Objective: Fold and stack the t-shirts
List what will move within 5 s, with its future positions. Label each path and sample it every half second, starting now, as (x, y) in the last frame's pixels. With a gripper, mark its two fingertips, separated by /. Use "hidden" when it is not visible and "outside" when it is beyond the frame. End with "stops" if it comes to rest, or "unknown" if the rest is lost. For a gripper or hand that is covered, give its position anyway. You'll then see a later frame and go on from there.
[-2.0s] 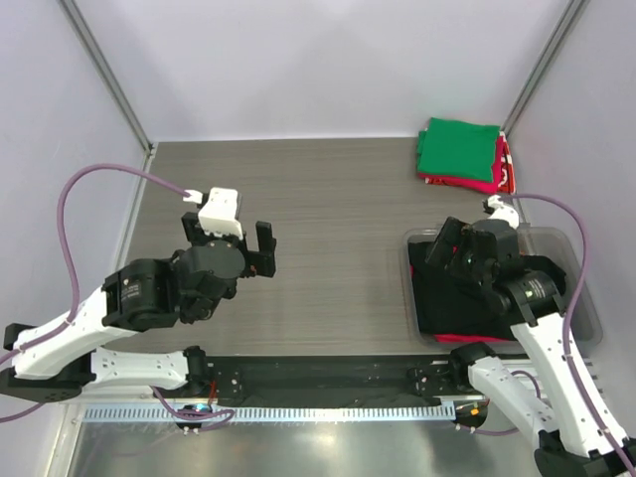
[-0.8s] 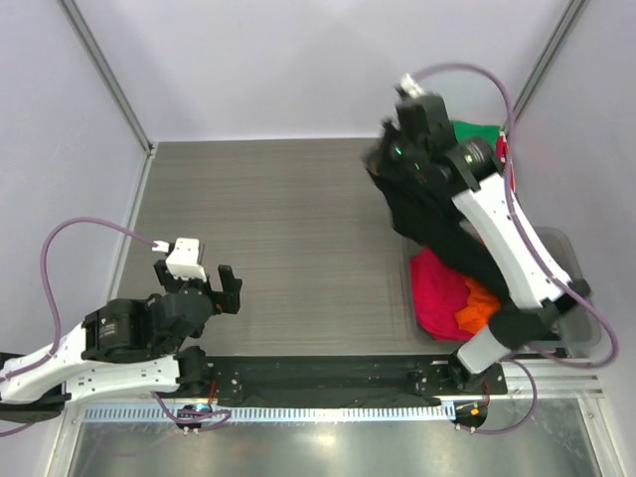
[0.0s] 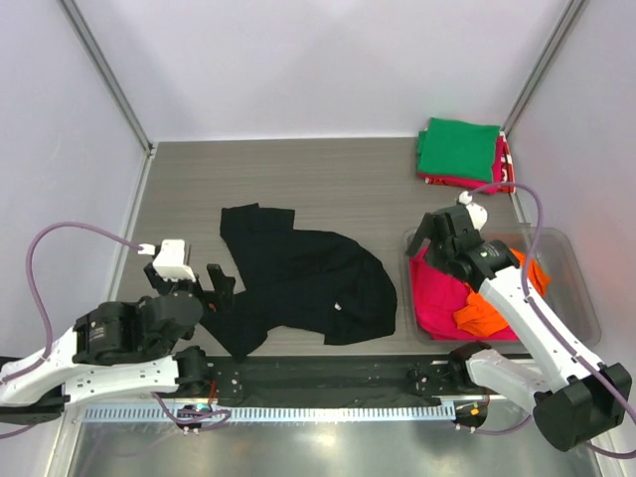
black t-shirt: (300, 281) (300, 281) (300, 281) (300, 281) (300, 281) (317, 280) (353, 276) (372, 275) (356, 276) stops
robot's left gripper: (195, 276)/(235, 277) (193, 267)/(235, 265) (153, 261)/(189, 257) (158, 263)/(195, 261) (158, 266)/(196, 264) (172, 261)/(213, 261) (216, 246)/(260, 248) (242, 260)/(276, 255) (256, 269)/(285, 261) (260, 278)/(273, 272) (256, 228)/(256, 228)
robot's right gripper: (411, 248)/(444, 264) (280, 290)/(313, 281) (192, 322)/(216, 301) (203, 307)/(216, 293) (219, 315)/(220, 315) (280, 264)/(280, 264) (427, 228)/(427, 228) (465, 241)/(465, 241) (460, 240)/(460, 240) (450, 238)/(450, 238) (465, 230)/(465, 230)

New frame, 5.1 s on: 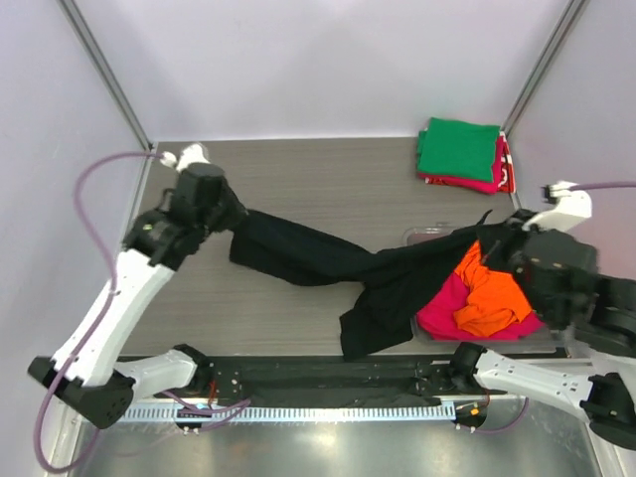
black t-shirt: (358, 273) (348, 279) (339, 287) (333, 292) (333, 292) (333, 292) (325, 286) (300, 263) (286, 266) (273, 269) (265, 265)
robot's left gripper: (242, 207)/(242, 207) (241, 252)/(269, 250) (229, 267)/(248, 261) (228, 275)/(243, 267) (231, 271)/(241, 265) (236, 265)/(236, 265) (217, 227)/(217, 227) (129, 175)/(130, 175) (44, 206)/(45, 205) (143, 155)/(143, 155) (146, 228)/(170, 208)
robot's right gripper: (477, 226)/(477, 226) (443, 239)/(443, 239) (428, 246)/(428, 246) (409, 250)/(410, 250) (405, 257)/(406, 257) (407, 259)/(407, 259) (412, 239)/(413, 239) (430, 201)/(430, 201) (472, 181)/(473, 181) (343, 127)/(344, 127) (336, 168)/(366, 163)

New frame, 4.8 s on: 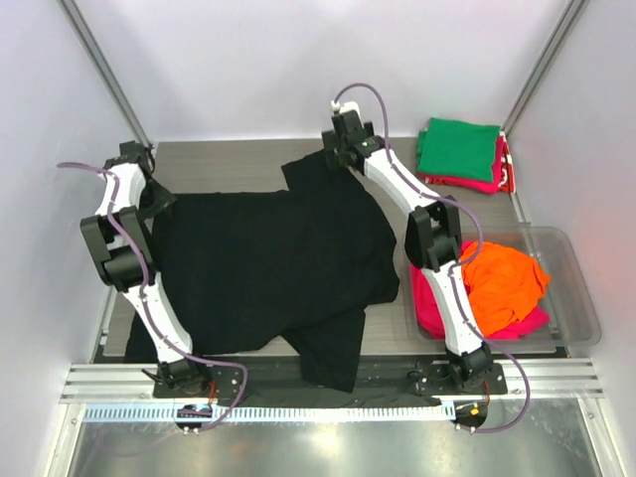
black t-shirt: (265, 266) (263, 263) (263, 263) (262, 245) (263, 241) stops
robot's left gripper: (148, 233)/(170, 215) (156, 240)/(179, 220) (173, 241)/(193, 224) (172, 214)/(190, 197) (167, 217)/(187, 194) (143, 321)/(146, 292) (134, 326)/(134, 302) (131, 311)/(132, 297) (132, 301)/(132, 301) (133, 299)/(133, 299) (131, 289)/(131, 289)
robot's right gripper: (335, 160)/(364, 153) (323, 175)/(352, 177) (322, 193)/(348, 197) (317, 158)/(339, 164) (310, 118)/(336, 123) (313, 225)/(342, 226) (321, 306)/(350, 304) (327, 319)/(355, 316) (326, 350)/(351, 345) (330, 352)/(337, 351) (334, 326)/(334, 326)

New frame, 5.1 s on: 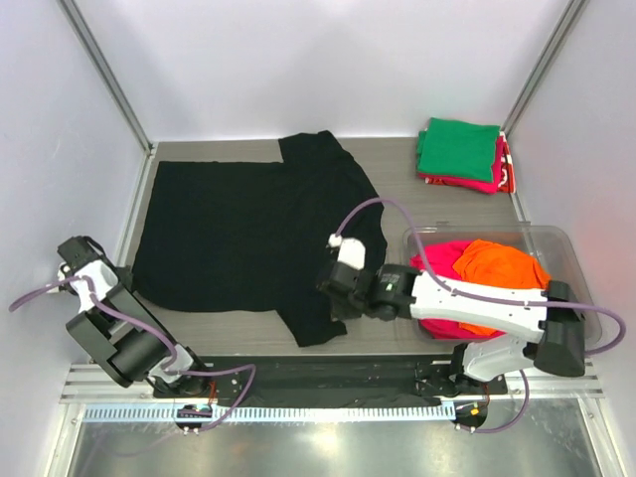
black t-shirt: (264, 236) (264, 220) (265, 211) (265, 207) (265, 206) (265, 206) (265, 206) (265, 206) (266, 206) (266, 209) (272, 220)
robot's left gripper: (134, 288)/(134, 288) (145, 246)/(145, 246) (143, 228)/(143, 228) (145, 221)/(145, 221) (148, 212)/(152, 209) (139, 251)/(161, 229) (148, 279)/(165, 255) (148, 274)/(162, 251) (149, 258)/(156, 246) (145, 249)/(145, 248) (143, 279)/(144, 278)
robot's right gripper: (334, 308)/(334, 308) (352, 251)/(352, 251) (360, 216)/(360, 216) (357, 205)/(357, 205) (346, 191)/(367, 190) (360, 228)/(384, 232) (363, 254)/(386, 259) (365, 258)/(391, 260) (367, 256)/(384, 256) (383, 254)/(384, 254) (391, 277)/(392, 277)

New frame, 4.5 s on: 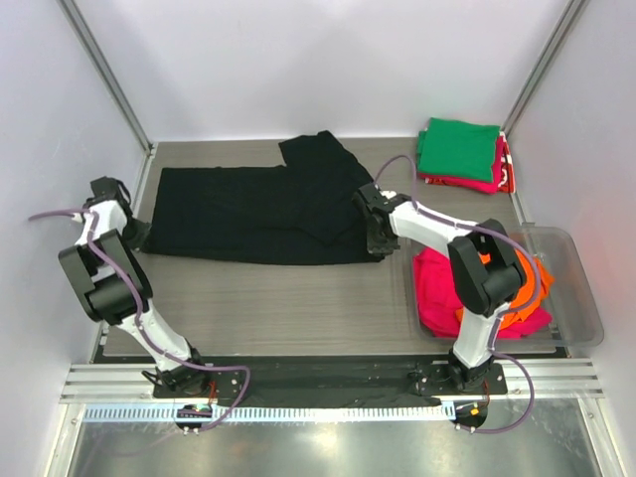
black t-shirt: (266, 209) (272, 220) (278, 231) (282, 238) stops
robot's left gripper: (145, 249)/(145, 248) (143, 279)/(144, 278) (151, 296)/(167, 264) (175, 282)/(201, 259) (179, 276)/(207, 255) (180, 276)/(207, 255) (182, 275)/(209, 255) (172, 275)/(200, 253) (160, 203)/(184, 183) (165, 200)/(181, 184) (166, 190)/(179, 176)
robot's right gripper: (383, 254)/(384, 254) (391, 277)/(392, 277) (355, 250)/(387, 250) (331, 150)/(359, 155) (329, 144)/(350, 151) (324, 144)/(339, 149) (320, 157)/(320, 157) (325, 143)/(325, 143) (321, 153)/(321, 153) (320, 191)/(320, 191) (320, 195)/(320, 195)

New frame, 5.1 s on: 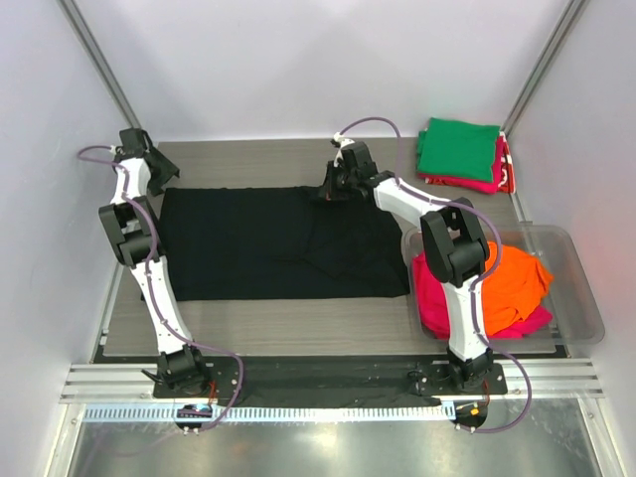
black t-shirt: (279, 242) (279, 242) (279, 242) (279, 246) (279, 253) (280, 257) (280, 259) (280, 259) (280, 258) (276, 253) (287, 250)
robot's left gripper: (166, 190)/(178, 177) (170, 189)/(174, 185) (174, 190)/(174, 190) (167, 198)/(167, 198) (159, 211)/(159, 210) (152, 224)/(152, 223) (139, 259)/(148, 249) (155, 233)/(167, 221) (195, 252)/(209, 245) (204, 273)/(215, 267) (292, 302)/(304, 297)
robot's right gripper: (320, 195)/(320, 195) (324, 203)/(324, 203) (329, 200)/(330, 200) (339, 186)/(339, 186) (354, 215)/(354, 215) (359, 232)/(359, 232) (363, 263)/(377, 265) (352, 230)/(368, 233) (346, 245)/(362, 250) (334, 224)/(349, 230) (317, 176)/(329, 184)

